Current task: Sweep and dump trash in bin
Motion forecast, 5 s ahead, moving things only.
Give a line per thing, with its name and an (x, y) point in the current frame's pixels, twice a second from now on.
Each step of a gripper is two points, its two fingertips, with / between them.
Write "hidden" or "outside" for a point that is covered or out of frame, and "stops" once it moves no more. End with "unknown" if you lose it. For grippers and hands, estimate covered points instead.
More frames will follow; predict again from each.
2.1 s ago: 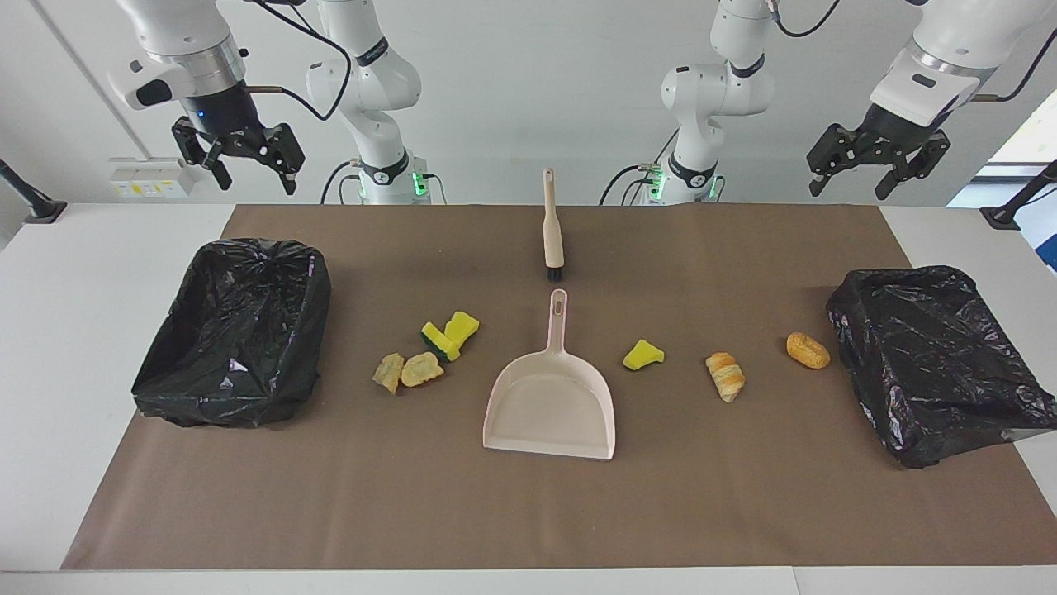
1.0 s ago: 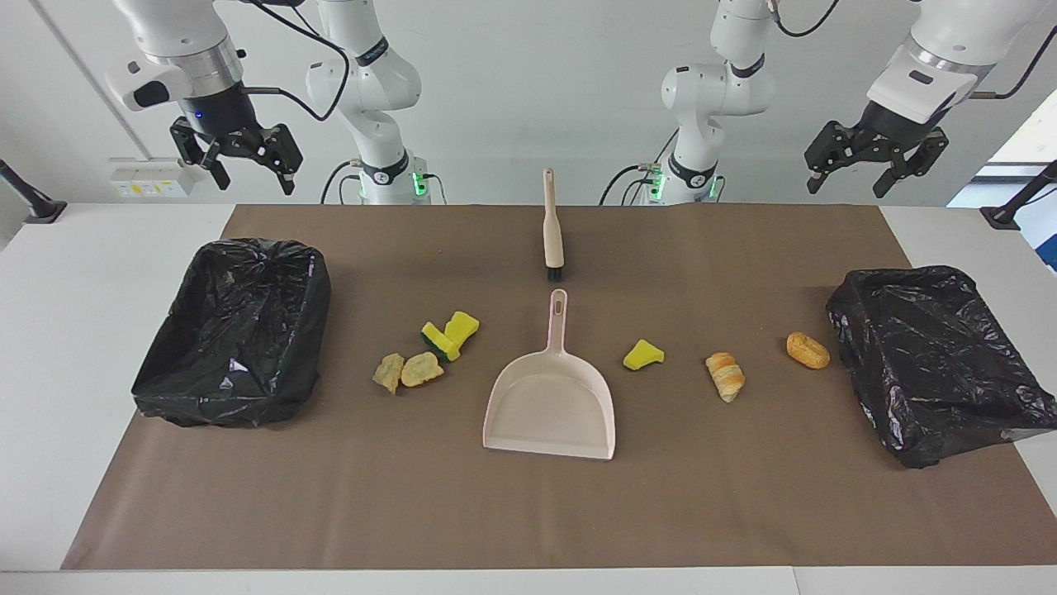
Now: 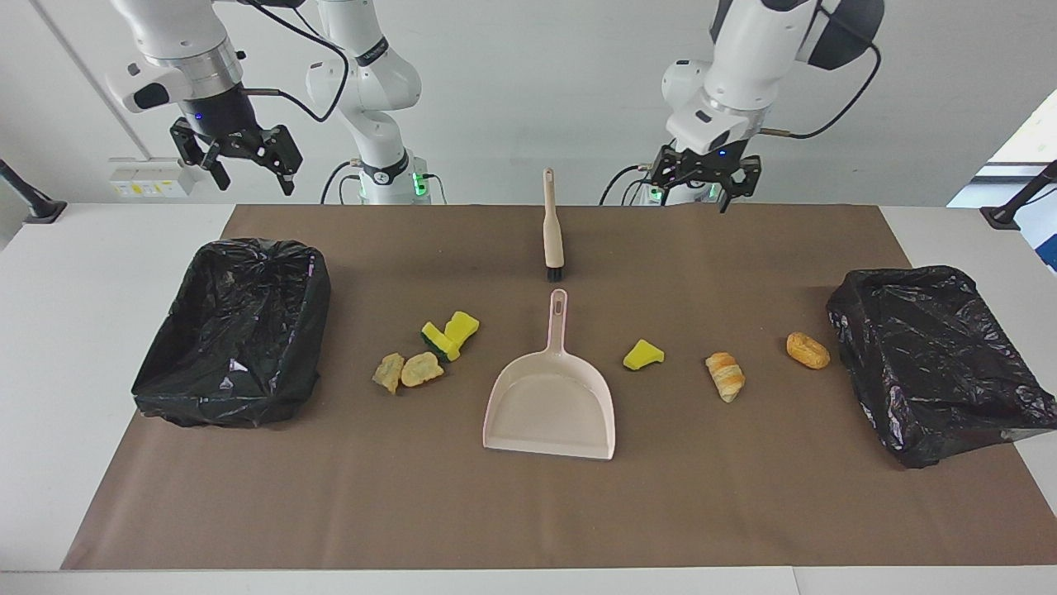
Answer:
beige hand brush: (552, 228) (552, 228) (552, 228) (552, 228) (552, 228) (551, 228) (566, 234) (616, 246) (728, 292) (833, 326) (842, 335)
robot's left gripper: (669, 202)/(724, 208) (585, 196)/(632, 201) (548, 198)/(589, 201) (538, 195)/(574, 198) (537, 194)/(564, 196) (539, 193)/(559, 194) (547, 194)/(558, 194) (595, 205)/(606, 203) (699, 243)/(712, 240) (797, 278)/(810, 274) (806, 289)/(819, 286)
robot's right gripper: (229, 187)/(288, 192) (229, 187)/(288, 192) (232, 185)/(291, 190) (239, 186)/(297, 190) (270, 211)/(327, 212) (307, 242)/(362, 244) (332, 250)/(386, 254) (389, 264)/(439, 273) (444, 283)/(492, 293) (508, 301)/(554, 309) (537, 311)/(581, 315)

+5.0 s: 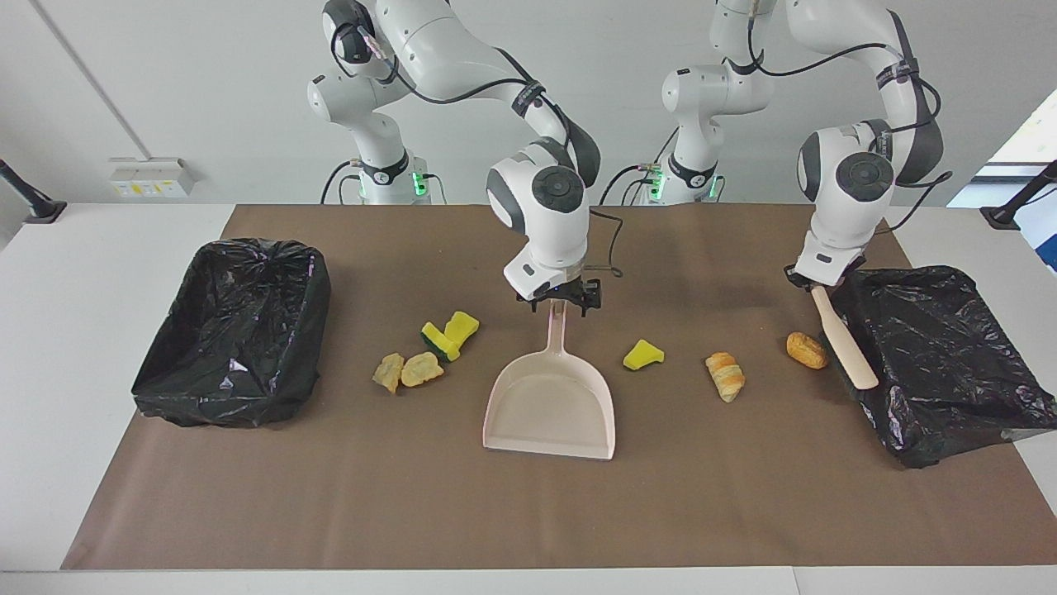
pink dustpan: (550, 397) (550, 397) (552, 396) (558, 389) (540, 352) (547, 322) (545, 318) (555, 315) stops
beige hand brush: (842, 336) (813, 341) (750, 343) (718, 331) (729, 323) (745, 344) (723, 346) (695, 336) (643, 316) (604, 298) (601, 280)
yellow sponge piece: (642, 354) (642, 354) (642, 354) (642, 354) (642, 354) (642, 354) (642, 354) (629, 348) (586, 332) (549, 317) (540, 311)
striped croissant piece: (725, 375) (724, 375) (713, 377) (687, 375) (687, 375) (687, 375) (685, 375) (664, 367) (614, 347) (577, 332) (568, 326)
golden bread roll: (806, 350) (787, 351) (722, 345) (690, 340) (690, 340) (690, 340) (690, 340) (673, 333) (621, 314) (568, 298) (574, 291)
robot's left gripper: (806, 289)/(819, 286) (747, 294)/(759, 292) (708, 292)/(720, 292) (704, 280)/(717, 280) (714, 270)/(727, 270) (733, 293)/(746, 293) (714, 295)/(726, 296) (687, 287)/(699, 288) (626, 263)/(637, 266) (594, 241)/(605, 243) (609, 211)/(621, 211)
robot's right gripper: (536, 311)/(581, 315) (535, 318)/(577, 322) (548, 322)/(564, 324) (550, 320)/(566, 320) (501, 275)/(518, 272) (475, 269)/(486, 259) (470, 293)/(476, 280) (485, 293)/(489, 281) stops

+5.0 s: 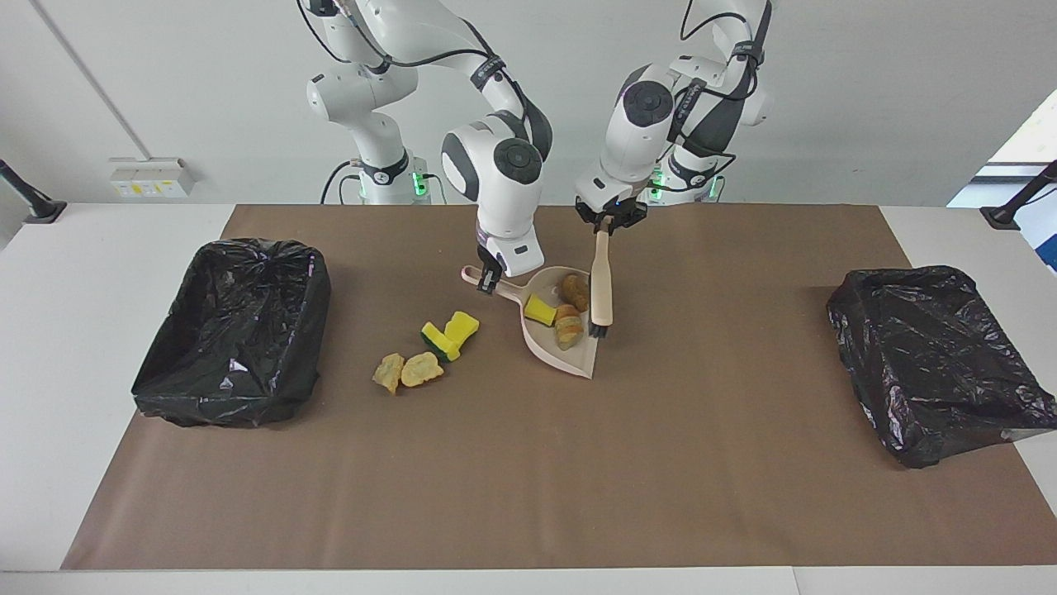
pink dustpan: (557, 316) (547, 326) (478, 329) (357, 319) (255, 300) (175, 285) (148, 280) (139, 276) (136, 270) (134, 261) (268, 314)
beige hand brush: (601, 279) (630, 249) (600, 228) (571, 217) (565, 221) stops
yellow sponge piece: (540, 311) (529, 317) (458, 314) (342, 301) (243, 283) (164, 268) (142, 264) (187, 280) (218, 297) (211, 306) (210, 307)
striped croissant piece: (568, 326) (557, 336) (486, 339) (367, 331) (267, 310) (192, 296) (173, 292) (209, 309) (236, 322) (236, 322) hidden
golden bread roll: (575, 291) (576, 306) (514, 311) (403, 303) (305, 283) (227, 270) (204, 268) (232, 283) (254, 296) (254, 296) hidden
robot's left gripper: (609, 210)/(621, 210) (617, 201)/(628, 200) (583, 188)/(594, 187) (555, 181)/(565, 180) (551, 187)/(561, 186) (550, 189)/(561, 188) (544, 193)/(572, 191) (573, 209)/(616, 211) (681, 220)/(734, 223) (759, 191)/(819, 196) (771, 194)/(833, 200)
robot's right gripper: (488, 293)/(493, 281) (480, 292)/(488, 281) (402, 278)/(414, 267) (269, 262)/(285, 251) (168, 245)/(184, 234) (82, 222)/(100, 212) (49, 216)/(67, 206) (39, 216)/(56, 204) (20, 203)/(38, 192) (74, 197)/(96, 190) (239, 228)/(260, 225)

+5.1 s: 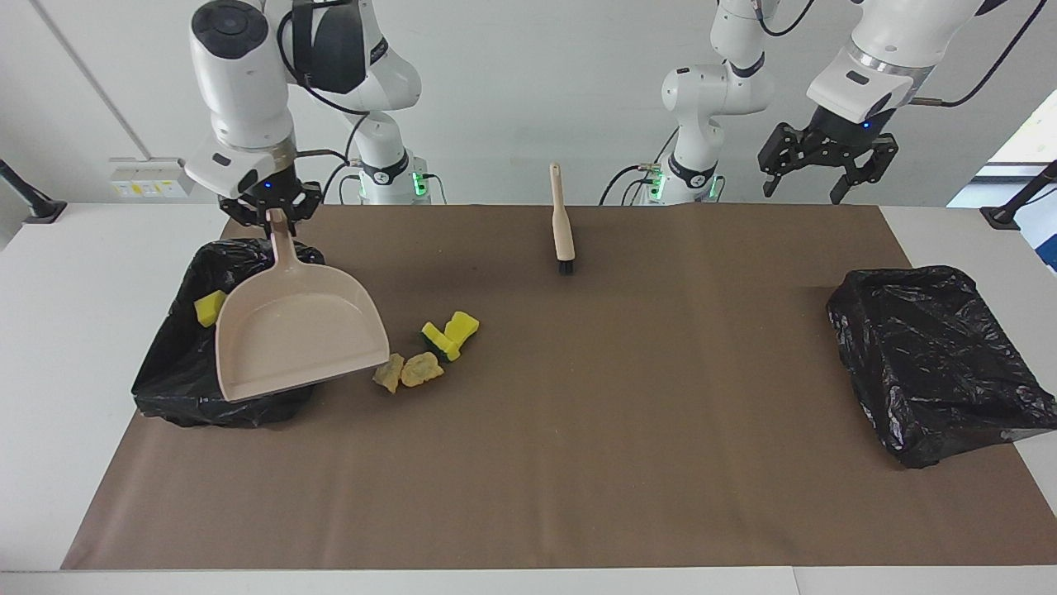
pink dustpan: (297, 326) (432, 363) (537, 375) (577, 386) stops
robot's left gripper: (772, 193)/(834, 199) (777, 190)/(839, 195) (778, 186)/(840, 191) (776, 185)/(837, 191) (776, 185)/(838, 191) (774, 186)/(837, 197) (726, 229)/(786, 236) (610, 298)/(662, 301) (560, 324)/(606, 328) (559, 323)/(604, 327) (563, 326)/(594, 329)
robot's right gripper: (268, 234)/(288, 232) (422, 280)/(439, 280) (537, 297)/(552, 298) (571, 310)/(586, 311) (568, 313)/(583, 313) (543, 288)/(588, 288) (531, 209)/(577, 207) (531, 168)/(572, 165) (536, 176)/(572, 177) (540, 181)/(575, 180) (549, 188)/(568, 188)

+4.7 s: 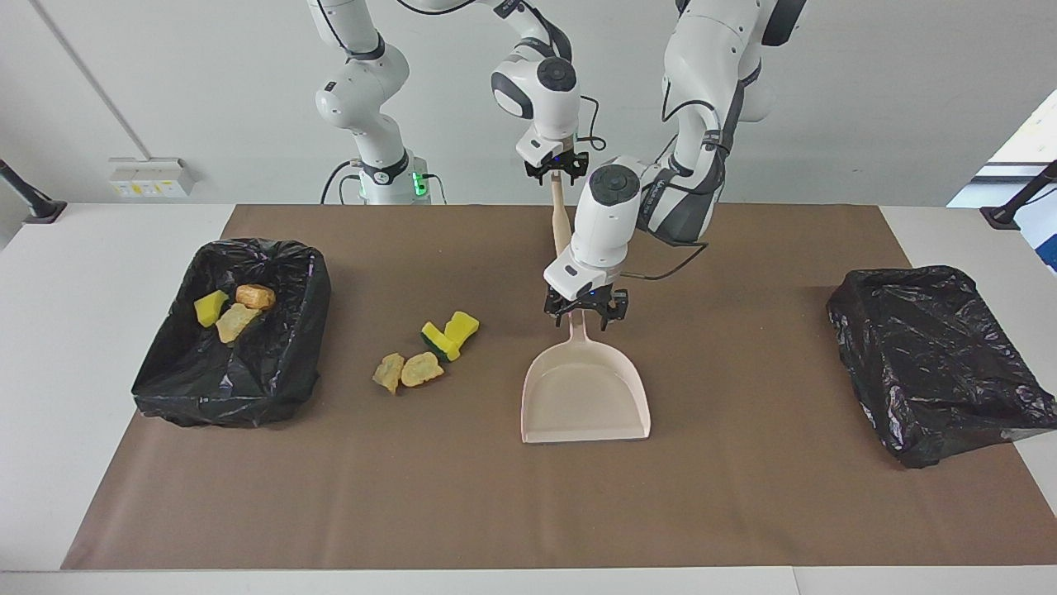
pink dustpan: (585, 385) (580, 385) (583, 380) (585, 355) (580, 333) (562, 316) (560, 308) (562, 300) stops
beige hand brush: (561, 223) (558, 225) (540, 222) (484, 238) (420, 271) (360, 315) (355, 334) (404, 319) (457, 301) (491, 283) (463, 283)
yellow and green sponge piece: (439, 342) (439, 342) (439, 342) (439, 342) (439, 342) (439, 342) (439, 342) (473, 327) (511, 311) (551, 294) (574, 291)
yellow sponge piece: (461, 327) (461, 327) (461, 327) (461, 327) (461, 327) (461, 327) (461, 327) (478, 313) (496, 298) (520, 278) (533, 276)
pale bread chunk: (388, 372) (388, 372) (388, 372) (388, 372) (388, 372) (388, 372) (388, 372) (435, 349) (486, 324) (525, 303) (546, 301)
oval bread piece: (421, 369) (421, 369) (421, 369) (421, 369) (421, 369) (421, 369) (421, 369) (458, 360) (498, 351) (507, 346) (507, 344)
robot's left gripper: (560, 324)/(602, 328) (569, 327)/(588, 329) (588, 320)/(603, 323) (627, 303)/(640, 310) (629, 291)/(637, 303) (608, 280)/(615, 291) (606, 272)/(613, 283) (610, 260)/(616, 270) (611, 258)/(618, 269) (612, 260)/(618, 271) (616, 267)/(622, 277)
robot's right gripper: (542, 182)/(572, 182) (553, 190)/(563, 190) (540, 183)/(551, 184) (484, 173)/(496, 174) (398, 224)/(411, 224) (339, 262)/(352, 262) (338, 282)/(351, 282) (391, 270)/(404, 269) (431, 255)/(442, 251) (465, 238)/(475, 232) (438, 228)/(448, 222)

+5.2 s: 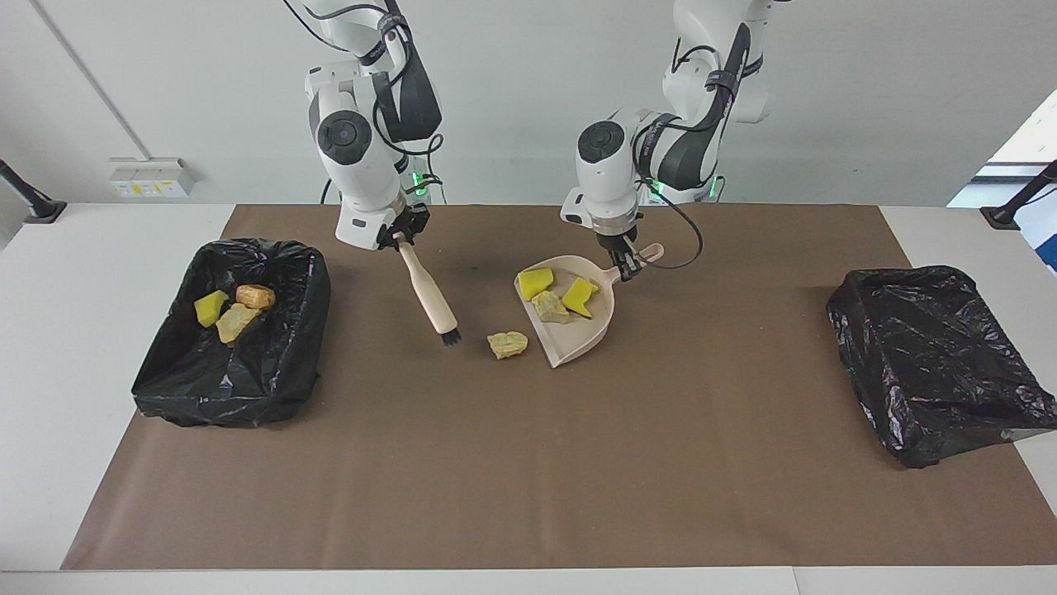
pink dustpan: (573, 302) (577, 306) (583, 312) (583, 317) (583, 323) (583, 325) (584, 324) (585, 321) (585, 320) (615, 320) (649, 322)
beige hand brush: (428, 291) (444, 311) (486, 317) (497, 287) (476, 271) (441, 272) (459, 284) (512, 289) (534, 274) (515, 256) (496, 235)
yellow and green sponge piece: (580, 296) (585, 299) (593, 304) (598, 311) (599, 323) (600, 325) (600, 324) (602, 323) (602, 325) (630, 327) (666, 331)
yellow sponge piece: (535, 283) (540, 285) (546, 290) (556, 293) (571, 299) (574, 301) (575, 299) (583, 297) (591, 297) (620, 298) (654, 299)
pale bread chunk: (552, 307) (557, 310) (567, 316) (572, 323) (570, 334) (570, 337) (570, 335) (572, 331) (572, 330) (599, 330) (633, 332)
oval bread piece: (507, 344) (507, 344) (523, 333) (538, 321) (523, 322) (526, 322) (529, 321) (544, 313) (559, 303) (585, 302) (618, 302)
robot's left gripper: (620, 269)/(627, 280) (629, 274)/(637, 285) (629, 274)/(636, 285) (630, 282)/(638, 292) (631, 292)/(638, 303) (634, 296)/(640, 307) (634, 294)/(641, 305) (636, 292)/(642, 303) (637, 292)/(643, 303) (656, 297)/(661, 309) (766, 294)/(773, 307)
robot's right gripper: (398, 248)/(410, 243) (395, 300)/(407, 295) (456, 265)/(466, 260) (488, 238)/(498, 233) (460, 224)/(471, 219) (414, 222)/(426, 219) (442, 262)/(453, 259) (502, 238)/(512, 234) (516, 225)/(527, 223) (492, 195)/(504, 194) (498, 188)/(509, 188)

